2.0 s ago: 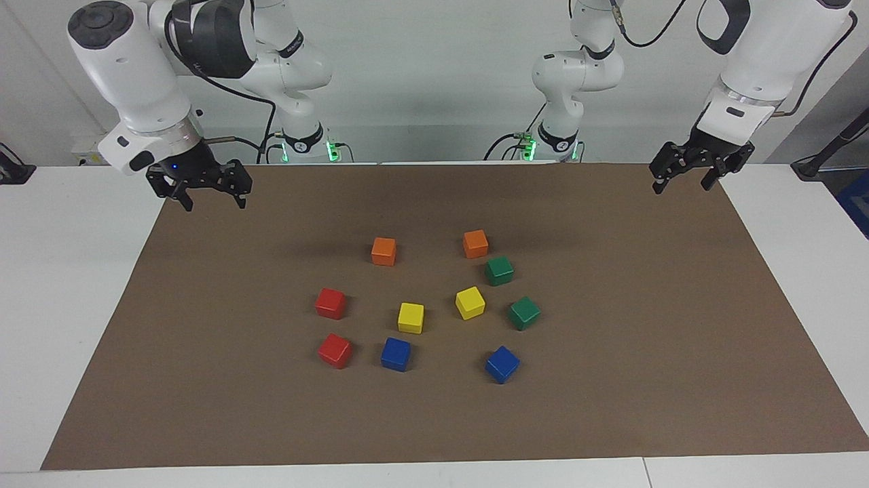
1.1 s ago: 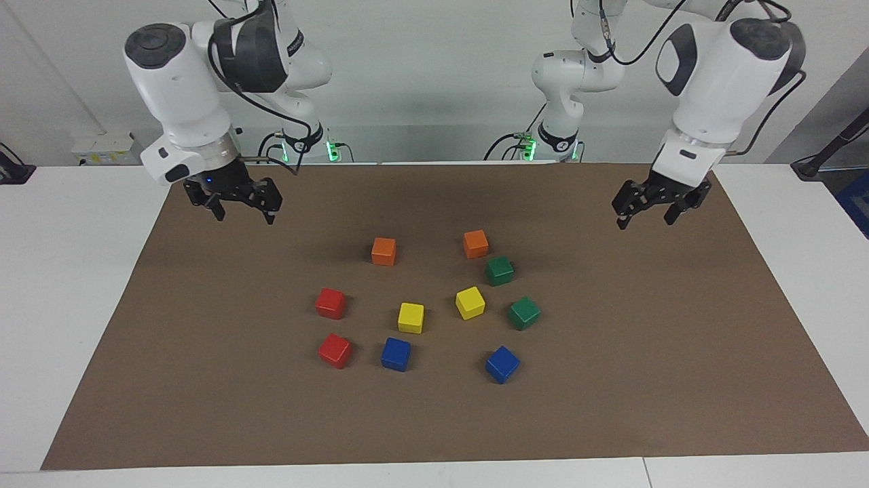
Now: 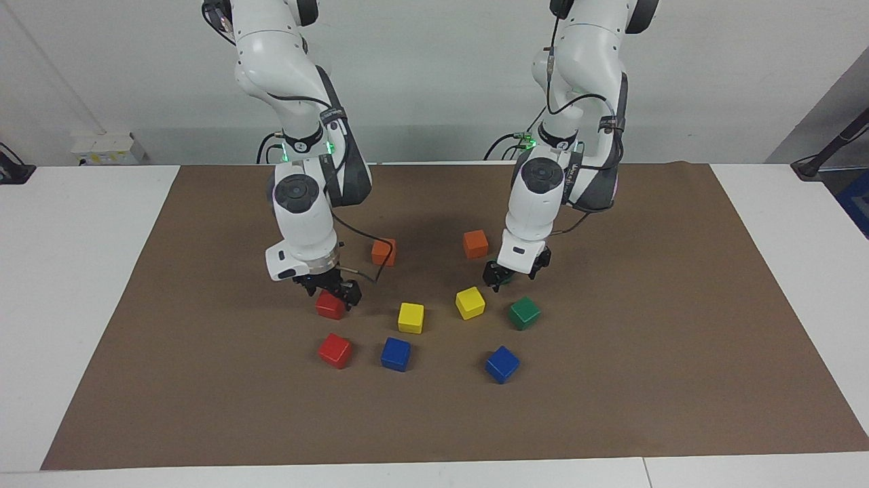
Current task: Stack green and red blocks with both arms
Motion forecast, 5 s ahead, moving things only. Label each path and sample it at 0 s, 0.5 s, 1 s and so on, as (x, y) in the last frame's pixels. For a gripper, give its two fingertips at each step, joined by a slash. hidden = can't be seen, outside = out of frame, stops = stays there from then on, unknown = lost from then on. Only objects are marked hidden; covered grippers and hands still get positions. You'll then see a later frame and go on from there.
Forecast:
red block: (331, 302) (329, 304) (322, 304) (246, 281) (222, 285) stops
green block: (500, 271) (500, 271) (501, 272) (513, 270) (597, 276) (650, 284) (639, 286) stops
robot's left gripper: (497, 290)/(529, 278) (495, 289)/(526, 276) (487, 286)/(516, 274) (492, 280)/(510, 272) (601, 285)/(621, 280) (631, 292)/(652, 291) (626, 294)/(652, 294) (605, 303)/(640, 293) (525, 326)/(555, 306) (522, 329)/(551, 310) (511, 328)/(538, 309)
robot's right gripper: (314, 294)/(347, 308) (319, 300)/(344, 310) (315, 301)/(335, 308) (231, 280)/(254, 282) (214, 286)/(235, 287) (208, 287)/(235, 289) (202, 284)/(244, 286) (265, 306)/(305, 318) (306, 339)/(344, 353) (312, 355)/(349, 368) (322, 358)/(342, 365)

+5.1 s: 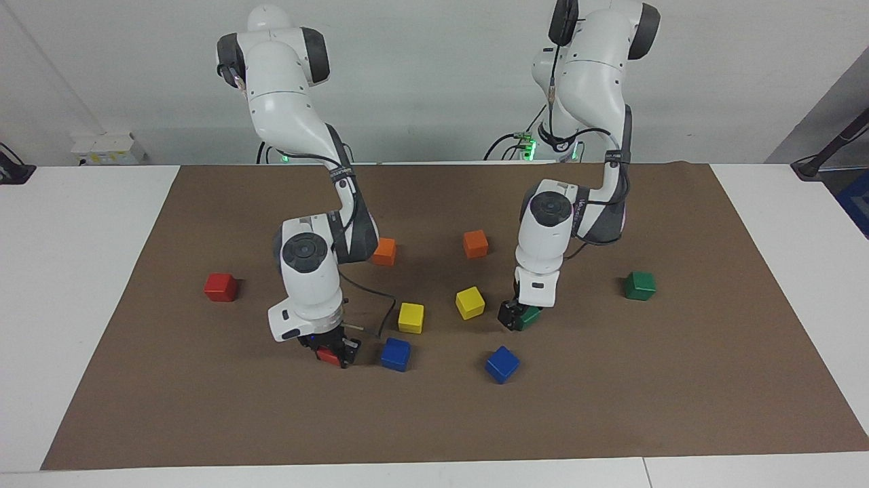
red block: (330, 352) (260, 312) (210, 279) stops
green block: (525, 313) (550, 306) (640, 275) (654, 275) stops
robot's left gripper: (510, 328)/(536, 309) (523, 321)/(539, 310) (629, 277)/(651, 272) (642, 279)/(665, 280) (634, 279)/(656, 281) (635, 279)/(658, 282) (627, 276)/(664, 280) (651, 261)/(693, 265) (659, 209)/(702, 206) (659, 200)/(702, 197) (650, 200)/(694, 198)
robot's right gripper: (321, 357)/(342, 365) (269, 330)/(293, 333) (199, 283)/(222, 285) (203, 289)/(225, 291) (199, 288)/(228, 290) (192, 285)/(231, 289) (192, 246)/(236, 246) (199, 210)/(245, 208) stops

